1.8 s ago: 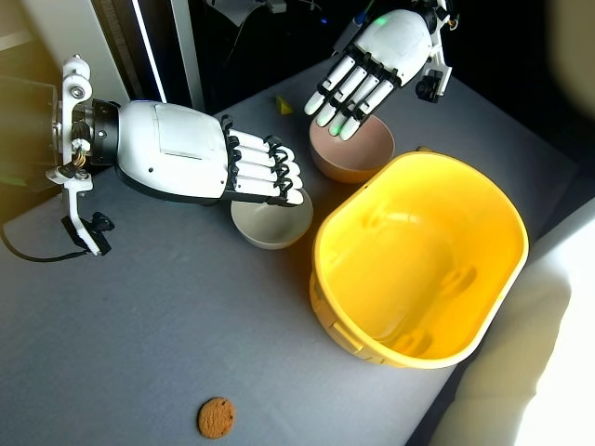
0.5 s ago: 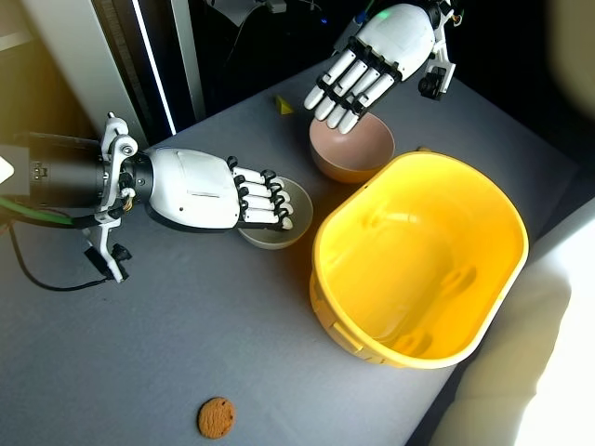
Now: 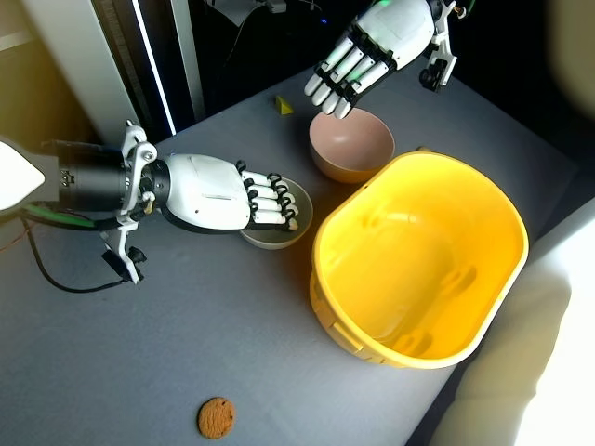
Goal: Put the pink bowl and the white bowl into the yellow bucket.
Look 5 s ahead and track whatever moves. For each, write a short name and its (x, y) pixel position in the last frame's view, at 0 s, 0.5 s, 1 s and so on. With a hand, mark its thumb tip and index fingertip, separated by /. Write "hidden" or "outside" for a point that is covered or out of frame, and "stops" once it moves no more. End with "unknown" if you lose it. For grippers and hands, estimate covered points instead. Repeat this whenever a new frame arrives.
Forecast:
white bowl: (271, 213) (272, 213) (274, 215) (274, 216) (274, 216) (274, 216) (269, 216) (262, 216) (278, 216) (292, 198) (305, 180)
pink bowl: (351, 146) (351, 146) (351, 146) (351, 146) (351, 146) (351, 145) (348, 138) (345, 132) (339, 133) (333, 125) (330, 114)
left robot hand: (232, 214)/(286, 188) (232, 219)/(285, 197) (234, 223)/(287, 201) (234, 224)/(288, 202) (234, 224)/(288, 202) (235, 226)/(274, 204) (231, 233)/(253, 209) (225, 239)/(244, 212) (240, 232)/(259, 210) (250, 216)/(271, 191) (260, 198)/(283, 172)
right robot hand: (349, 80)/(308, 92) (358, 93)/(321, 105) (359, 104)/(322, 122) (361, 111)/(325, 133) (363, 113)/(328, 138) (363, 112)/(328, 139) (361, 109)/(332, 129) (361, 108)/(336, 123) (358, 102)/(334, 114) (356, 94)/(334, 98) (357, 82)/(337, 80)

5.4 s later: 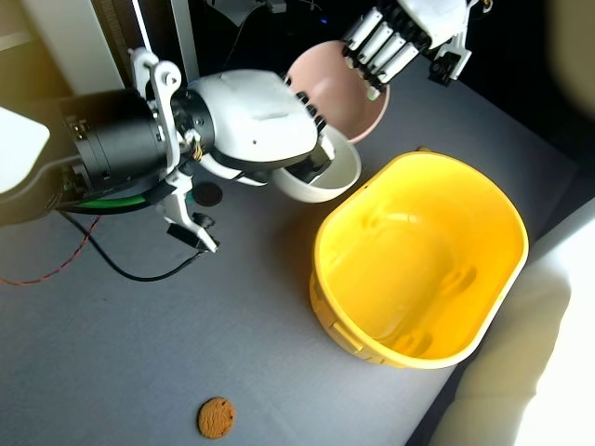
white bowl: (314, 162) (354, 190) (393, 219) (413, 243) (405, 261) (404, 260) (394, 267) (369, 299) (373, 307) stops
pink bowl: (337, 94) (355, 100) (374, 106) (404, 124) (452, 161) (468, 175) (456, 186) (420, 230) (421, 238) stops
left robot hand: (268, 182)/(293, 153) (306, 211)/(332, 180) (345, 239)/(371, 208) (366, 263)/(391, 231) (359, 279)/(384, 250) (358, 278)/(383, 248) (355, 273)/(389, 236) (347, 256)/(417, 187) (332, 226)/(402, 160) (293, 188)/(354, 135) (254, 149)/(305, 109)
right robot hand: (368, 61)/(350, 63) (390, 65)/(365, 67) (412, 68)/(381, 72) (438, 86)/(403, 93) (469, 124)/(436, 138) (472, 133)/(439, 147) (461, 135)/(435, 152) (418, 126)/(416, 156) (372, 88)/(361, 116) (354, 87)/(334, 110) (336, 86)/(307, 103)

